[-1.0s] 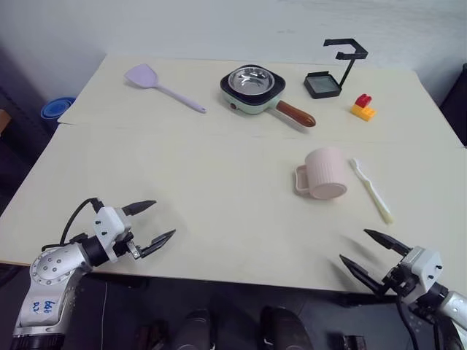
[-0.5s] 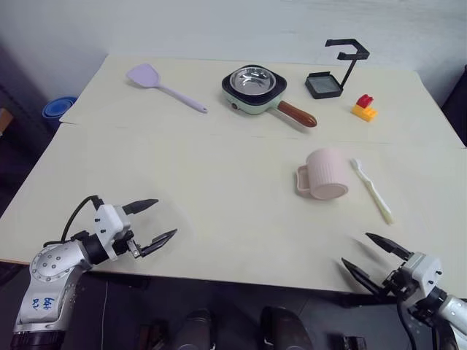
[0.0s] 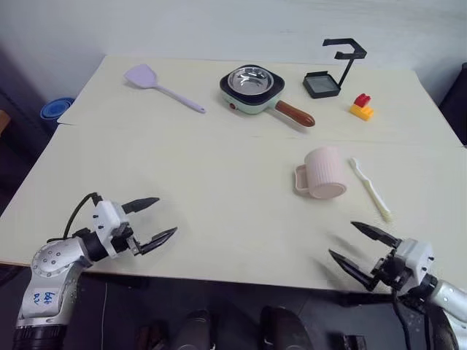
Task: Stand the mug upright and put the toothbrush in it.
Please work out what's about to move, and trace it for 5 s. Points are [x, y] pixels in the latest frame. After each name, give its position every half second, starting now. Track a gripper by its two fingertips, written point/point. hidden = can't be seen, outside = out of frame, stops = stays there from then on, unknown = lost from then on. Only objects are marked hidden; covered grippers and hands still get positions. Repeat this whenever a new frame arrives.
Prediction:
pink mug: [324, 174] [324, 174] [332, 173] [340, 172] [343, 172] [343, 172] [338, 169] [333, 163] [328, 157] [255, 159] [265, 160]
white and yellow toothbrush: [371, 190] [371, 190] hidden hidden hidden hidden [369, 188] [366, 186] [362, 183] stops
left gripper: [160, 198]/[177, 227] [174, 198]/[186, 231] [178, 200]/[191, 234] [182, 201]/[195, 236] [184, 201]/[198, 235] [186, 199]/[200, 233] [188, 198]/[202, 232] [190, 197]/[204, 230] [193, 195]/[207, 228] [180, 180]/[197, 211] [180, 179]/[197, 211]
right gripper: [350, 222]/[328, 249] [285, 174]/[266, 195] [304, 175]/[285, 195] [322, 177]/[304, 194] [333, 177]/[315, 193] [340, 177]/[321, 193] [335, 173]/[320, 185] [324, 166]/[312, 176] [314, 158]/[304, 167] [244, 170]/[234, 177] [251, 178]/[239, 189]

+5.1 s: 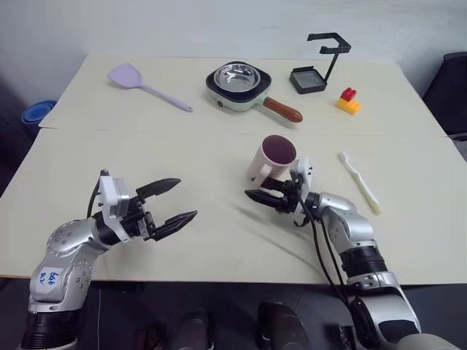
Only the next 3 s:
white and yellow toothbrush: [362, 183] [362, 183] [362, 183] [362, 183] [369, 184] [312, 99] [269, 102]
left gripper: [181, 180]/[197, 211] [186, 183]/[200, 216] [189, 187]/[202, 221] [192, 192]/[204, 226] [192, 201]/[204, 236] [190, 201]/[203, 236] [188, 174]/[208, 204]
right gripper: [256, 179]/[244, 192] [291, 174]/[278, 190] [338, 173]/[319, 189] [385, 171]/[360, 187] [371, 180]/[363, 184] [315, 107]/[306, 112] [271, 112]/[263, 115]

